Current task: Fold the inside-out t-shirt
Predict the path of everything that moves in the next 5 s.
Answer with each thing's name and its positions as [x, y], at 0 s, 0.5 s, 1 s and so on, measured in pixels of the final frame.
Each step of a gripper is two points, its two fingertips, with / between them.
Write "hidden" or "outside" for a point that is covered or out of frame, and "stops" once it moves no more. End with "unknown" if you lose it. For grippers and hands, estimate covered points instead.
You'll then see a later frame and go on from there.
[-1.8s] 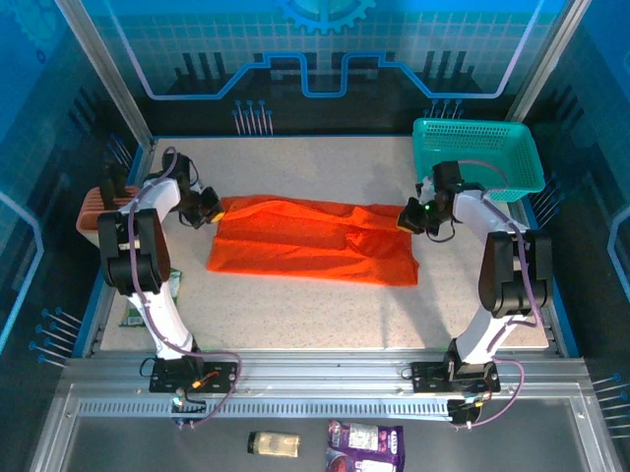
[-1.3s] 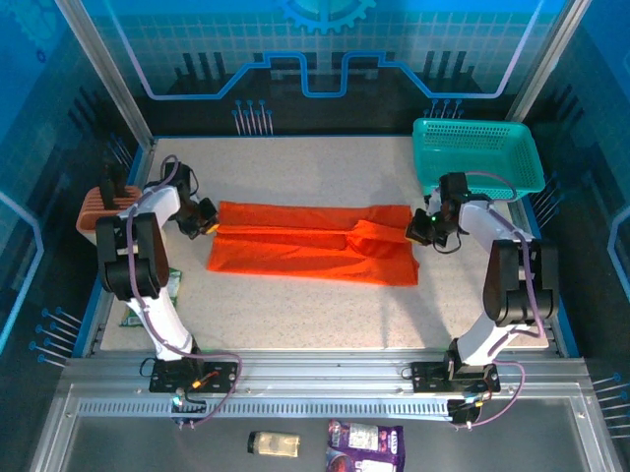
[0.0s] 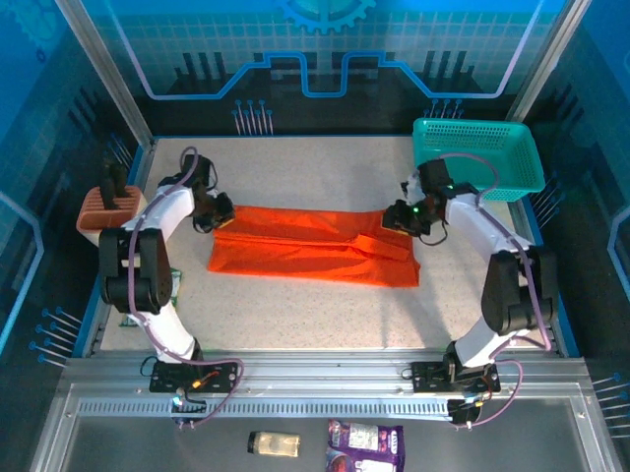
robot's left gripper: [227, 221]/[229, 220] [233, 236]/[234, 235] [246, 220]/[249, 218] [312, 234]/[320, 231] [341, 248]/[357, 242] [350, 256]/[364, 251] [357, 256]/[357, 256] [356, 244]/[356, 243] [349, 251]/[349, 251] [348, 252]/[348, 252] [339, 261]/[346, 258]
robot's right gripper: [384, 226]/[395, 230] [365, 225]/[377, 227] [345, 255]/[356, 256] [386, 255]/[397, 260] [394, 266]/[405, 274] [393, 266]/[404, 272] [396, 267]/[398, 268] [400, 257]/[400, 257] [393, 263]/[393, 263] [392, 276]/[393, 276] [389, 283]/[394, 286]

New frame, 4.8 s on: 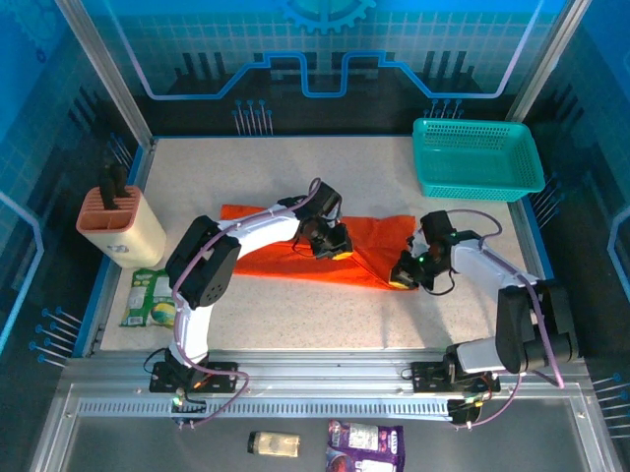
orange t-shirt: [316, 248] [316, 248] [316, 248] [314, 249] [312, 250] [311, 251] [311, 251] [313, 251] [321, 253] [347, 254] [375, 253]
robot's left gripper: [347, 255]/[349, 254] [330, 248]/[337, 245] [291, 245]/[296, 243] [280, 246]/[286, 244] [268, 236]/[273, 234] [259, 243]/[265, 241] [259, 244]/[265, 241] [259, 245]/[264, 242] [257, 244]/[262, 242] [234, 243]/[238, 241] [269, 247]/[271, 246]
robot's right gripper: [391, 282]/[392, 282] [388, 271]/[396, 275] [387, 256]/[396, 262] [386, 244]/[396, 248] [336, 264]/[345, 267] [365, 240]/[378, 244] [396, 248]/[413, 250] [397, 250]/[409, 251] [403, 251]/[404, 251] [436, 250]/[436, 250] [459, 234]/[460, 234]

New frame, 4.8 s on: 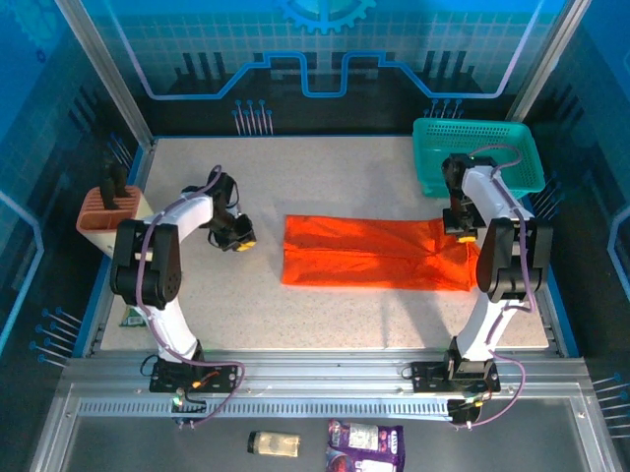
orange t-shirt: [379, 254] [370, 251] [342, 253] [334, 253] [328, 253] [326, 252] [322, 251] [320, 251] [323, 252] [325, 254] [321, 257]
robot's left gripper: [249, 246]/[252, 245] [280, 253]/[281, 252] [281, 253]/[281, 253] [281, 253]/[281, 253] [281, 253]/[281, 253] [281, 253]/[281, 253] [255, 244]/[261, 241] [275, 246]/[280, 243] [308, 267]/[312, 266] [288, 252]/[291, 251] [291, 233]/[295, 232]
robot's right gripper: [466, 241]/[467, 241] [413, 231]/[413, 231] [335, 244]/[335, 244] [302, 240]/[303, 240] [290, 246]/[291, 246] [284, 239]/[286, 239] [276, 223]/[287, 224] [304, 213]/[314, 215] [344, 236]/[354, 238] [361, 275]/[371, 277] [351, 241]/[360, 242]

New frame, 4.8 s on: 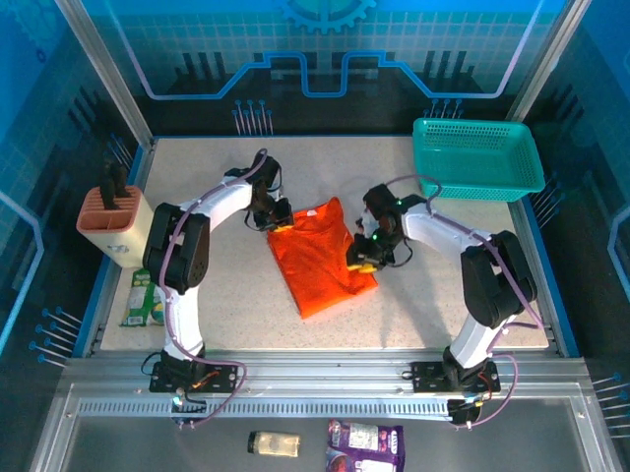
robot's left gripper: [286, 229]/[290, 227] [294, 260]/[295, 260] [285, 258]/[286, 258] [280, 251]/[285, 250] [261, 236]/[270, 232] [267, 242]/[277, 238] [271, 240]/[280, 237] [270, 235]/[280, 233] [272, 235]/[281, 234] [279, 234]/[279, 234] [282, 234]/[283, 234]
robot's right gripper: [350, 268]/[359, 270] [346, 239]/[354, 239] [361, 256]/[362, 256] [358, 248]/[367, 249] [348, 239]/[358, 241] [347, 241]/[358, 243] [347, 244]/[358, 246] [347, 245]/[358, 247] [348, 246]/[358, 247] [351, 243]/[362, 244] [350, 239]/[363, 240]

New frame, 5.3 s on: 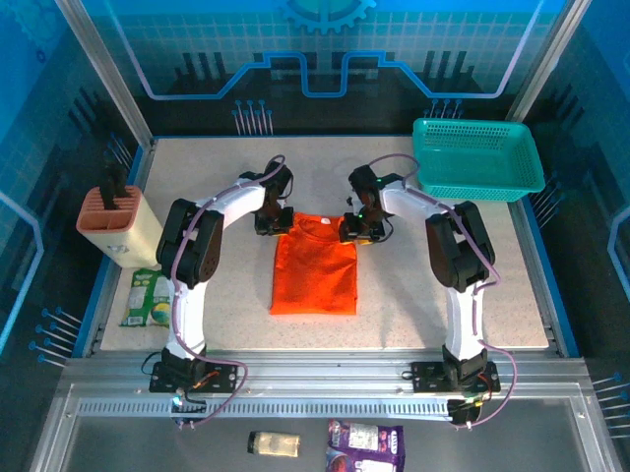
orange t-shirt: [315, 264] [316, 264] [317, 264] [320, 256] [320, 220] [318, 155] [322, 162] [322, 195] [318, 230] [315, 216] [311, 217]
robot's left gripper: [282, 234]/[282, 234] [281, 235]/[282, 235] [281, 235]/[281, 235] [280, 232]/[280, 232] [284, 196]/[284, 196] [284, 129]/[284, 129] [288, 149]/[288, 149] [285, 173]/[285, 173] [285, 221]/[286, 221] [278, 197]/[278, 197] [268, 188]/[268, 188]
robot's right gripper: [345, 243]/[359, 243] [343, 243]/[356, 243] [347, 243]/[351, 243] [349, 235]/[349, 235] [350, 199]/[350, 199] [354, 137]/[355, 137] [354, 154]/[355, 154] [352, 183]/[352, 182] [342, 234]/[342, 234] [347, 221]/[348, 220] [354, 222]/[355, 222]

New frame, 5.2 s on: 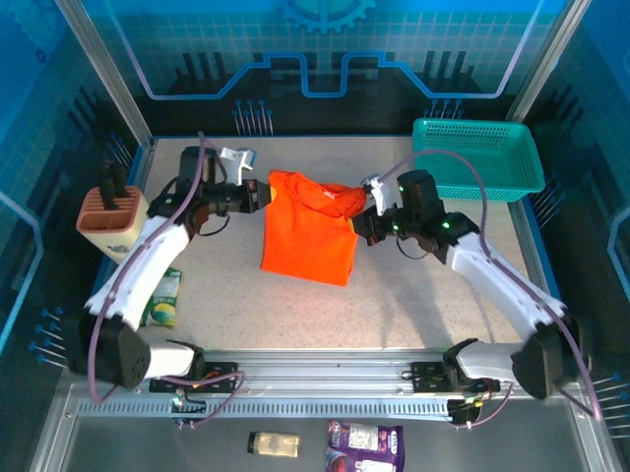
orange t-shirt: [310, 228] [320, 181] [313, 237] [312, 245] [317, 232] [320, 235] [315, 243] [309, 247] [309, 247] [314, 244] [322, 246]
robot's left gripper: [274, 193]/[274, 193] [283, 149]/[283, 149] [276, 231]/[276, 231] [275, 235]/[275, 235] [284, 214]/[284, 214] [289, 223]/[289, 223] [279, 248]/[279, 248] [272, 261]/[279, 257] [267, 223]/[278, 217] [278, 242]/[289, 236] [291, 261]/[301, 255]
robot's right gripper: [351, 221]/[351, 221] [353, 170]/[354, 169] [343, 246]/[344, 246] [346, 263]/[346, 262] [348, 247]/[349, 247] [355, 247]/[356, 247] [351, 229]/[352, 229] [346, 225]/[357, 225] [323, 255]/[334, 256] [327, 252]/[340, 256] [352, 229]/[365, 234]

